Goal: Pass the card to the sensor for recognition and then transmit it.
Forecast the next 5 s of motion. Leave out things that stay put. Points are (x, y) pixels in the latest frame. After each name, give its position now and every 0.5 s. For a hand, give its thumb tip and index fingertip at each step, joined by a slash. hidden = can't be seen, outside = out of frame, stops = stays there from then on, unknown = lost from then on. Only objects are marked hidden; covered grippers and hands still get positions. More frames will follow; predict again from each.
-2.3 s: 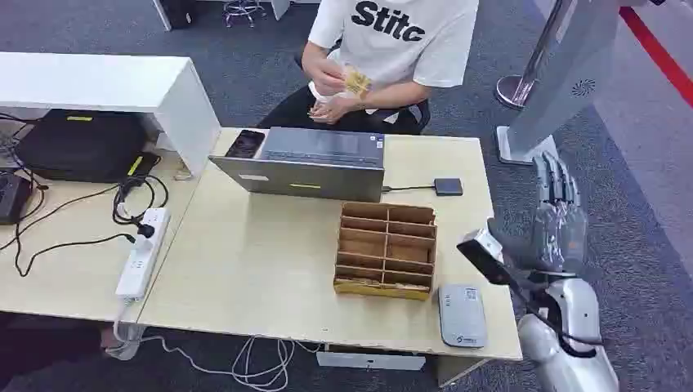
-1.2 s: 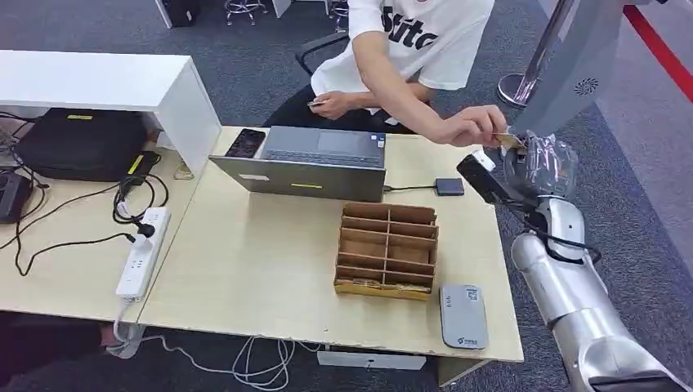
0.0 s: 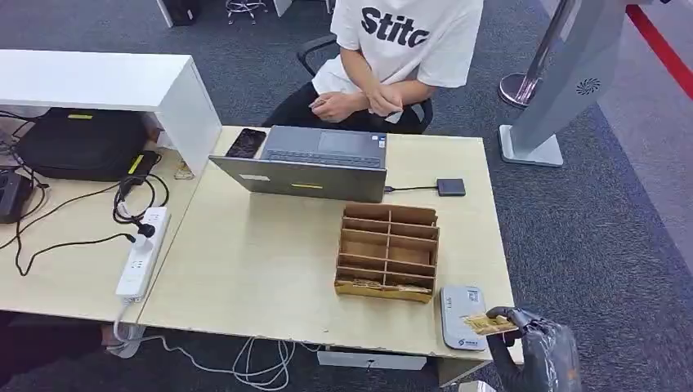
yellow patterned card: (489, 324) (476, 336) (465, 339) (467, 304) (470, 269) (457, 193) (445, 131) (437, 129) hidden (314, 109) (312, 115)
robot hand: (493, 334)/(491, 314) (480, 344)/(475, 330) (470, 346)/(464, 335) (473, 312)/(466, 297) (475, 277)/(469, 260) (465, 202)/(462, 187) (454, 141)/(455, 127) (450, 142)/(455, 116) (470, 186)/(509, 113) (463, 303)/(523, 232) (431, 331)/(473, 266)
human hand on the left: (394, 107)/(397, 109) (390, 109)/(391, 114) (388, 109)/(388, 116) (397, 102)/(398, 109) (405, 94)/(408, 102) (419, 113)/(420, 124) (429, 128)/(428, 141) (411, 119)/(410, 131) (344, 95)/(340, 106) (316, 104)/(306, 109) (318, 109)/(306, 114)

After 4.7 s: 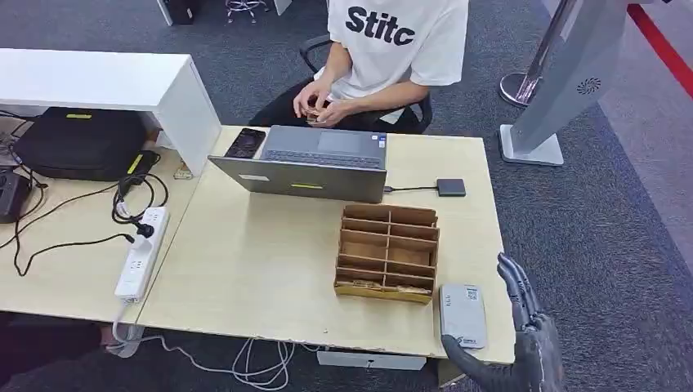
tan card: (412, 290) (412, 290) (412, 290) (412, 290) (413, 287) (418, 268) (423, 250) (423, 172) (419, 128) (406, 107) (366, 105)
robot hand: (445, 339)/(500, 267) (421, 326)/(455, 265) (414, 317)/(441, 258) (403, 313)/(429, 255) (409, 302)/(427, 254) (423, 281)/(433, 248) (436, 260)/(438, 242) (442, 177)/(440, 165) (433, 134)/(434, 119) (399, 142)/(422, 101) (481, 214)/(502, 168)
human hand on the left: (318, 107)/(306, 112) (317, 110)/(305, 116) (317, 110)/(307, 118) (318, 109)/(309, 116) (316, 109)/(308, 115) (312, 108)/(305, 115) (308, 107)/(301, 115) (310, 90)/(303, 96) (397, 92)/(395, 127) (404, 99)/(403, 115) (366, 102)/(361, 108)

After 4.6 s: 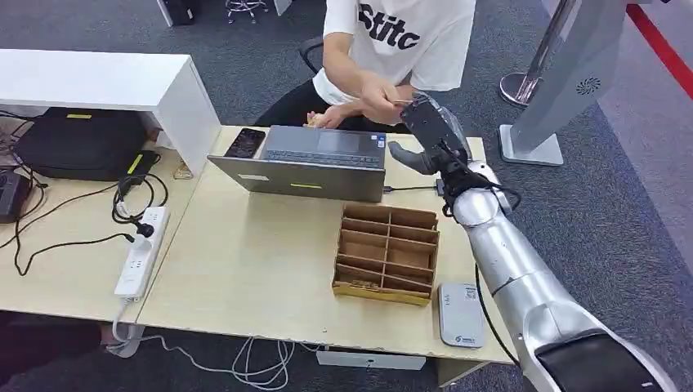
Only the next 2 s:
tan card: (403, 103) (356, 106) (310, 109) stops
robot hand: (391, 145)/(419, 97) (503, 232)/(523, 186) (615, 318)/(627, 274) outside outside
human hand on the left: (401, 101)/(400, 109) (357, 102)/(351, 108) (314, 103)/(302, 106) (300, 102)/(290, 110) (291, 102)/(283, 113)

